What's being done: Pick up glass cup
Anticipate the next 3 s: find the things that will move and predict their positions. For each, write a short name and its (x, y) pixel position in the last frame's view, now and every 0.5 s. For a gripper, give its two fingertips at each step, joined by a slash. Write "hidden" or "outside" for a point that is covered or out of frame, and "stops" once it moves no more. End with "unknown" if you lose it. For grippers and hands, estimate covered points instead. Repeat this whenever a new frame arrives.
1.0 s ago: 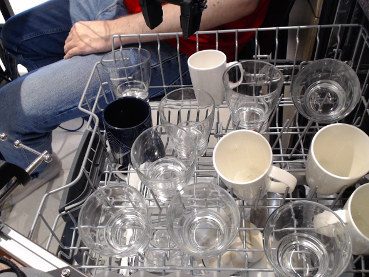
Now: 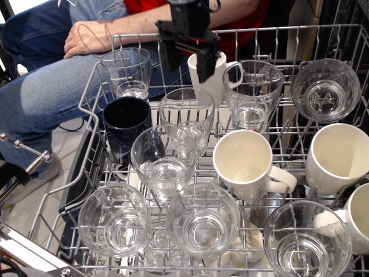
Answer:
clear glass cup: (187, 121) (187, 121) (187, 121) (187, 121) (186, 123) (182, 123) (180, 120)
black robot gripper: (172, 71)/(202, 83) (180, 87)/(207, 102) (189, 97)/(214, 113) (188, 119)/(212, 137) (186, 130)/(204, 149) (195, 133)/(203, 142) (199, 129)/(206, 133)

